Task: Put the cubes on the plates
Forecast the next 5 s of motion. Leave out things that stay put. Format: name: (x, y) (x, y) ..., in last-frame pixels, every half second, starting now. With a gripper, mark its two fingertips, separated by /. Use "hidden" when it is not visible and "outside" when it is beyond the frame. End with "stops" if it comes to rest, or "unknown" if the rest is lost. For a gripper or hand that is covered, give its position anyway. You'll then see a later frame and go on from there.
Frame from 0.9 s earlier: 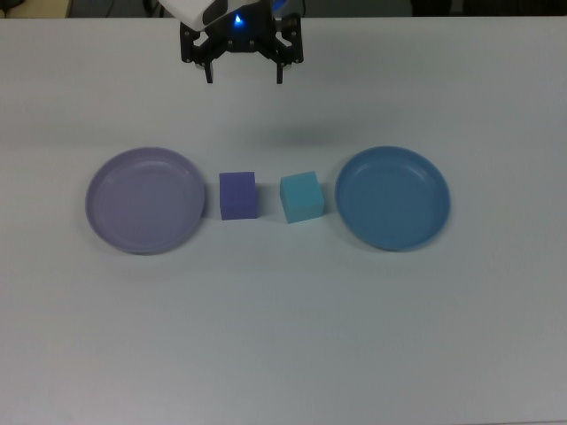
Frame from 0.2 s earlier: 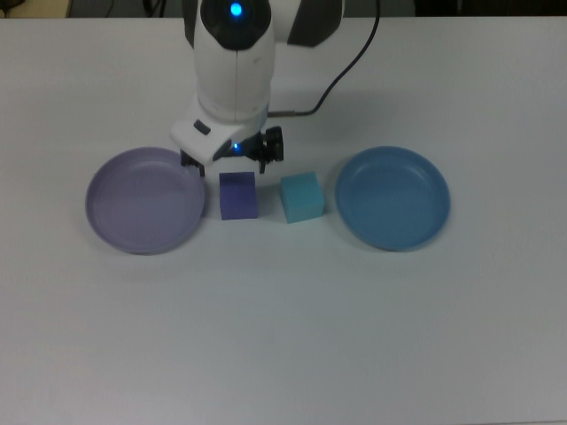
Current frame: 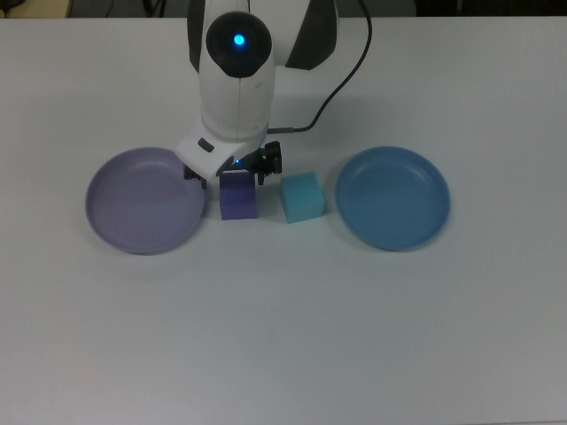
purple cube: (238, 196) (234, 197) (210, 185) (176, 191) (157, 195) stops
light blue cube: (302, 197) (302, 197) (302, 197) (302, 197) (302, 197) (302, 197) (304, 197) (309, 198) (315, 185) (379, 173) (389, 177)
blue plate: (392, 198) (392, 198) (392, 198) (392, 198) (392, 198) (392, 198) (392, 193) (386, 189) (381, 189) stops
gripper: (206, 184)/(258, 181) (213, 196)/(252, 193) (190, 181)/(225, 180) (134, 184)/(167, 185) (125, 184)/(178, 185) (230, 178)/(283, 170) (283, 200)/(332, 191) (293, 208)/(325, 202) (295, 194)/(328, 188) (363, 180)/(394, 171) (367, 185)/(408, 178)

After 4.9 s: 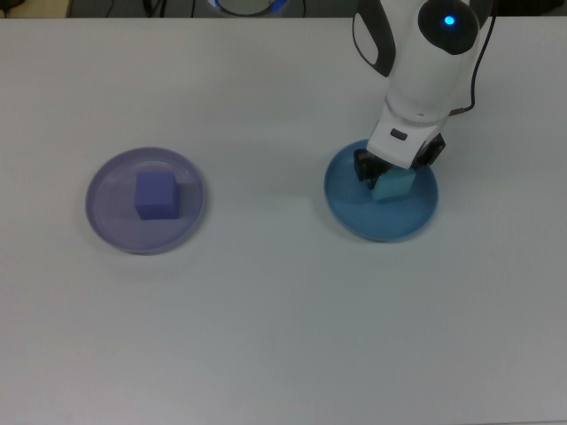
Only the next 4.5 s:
gripper: (372, 185)/(405, 177) (345, 153)/(399, 146) (216, 54)/(281, 56) (185, 45)/(248, 51) (193, 59)/(255, 64) (187, 57)/(250, 63) (187, 57)/(250, 63) (186, 57)/(249, 63) (187, 64)/(250, 70) (188, 70)/(250, 76)

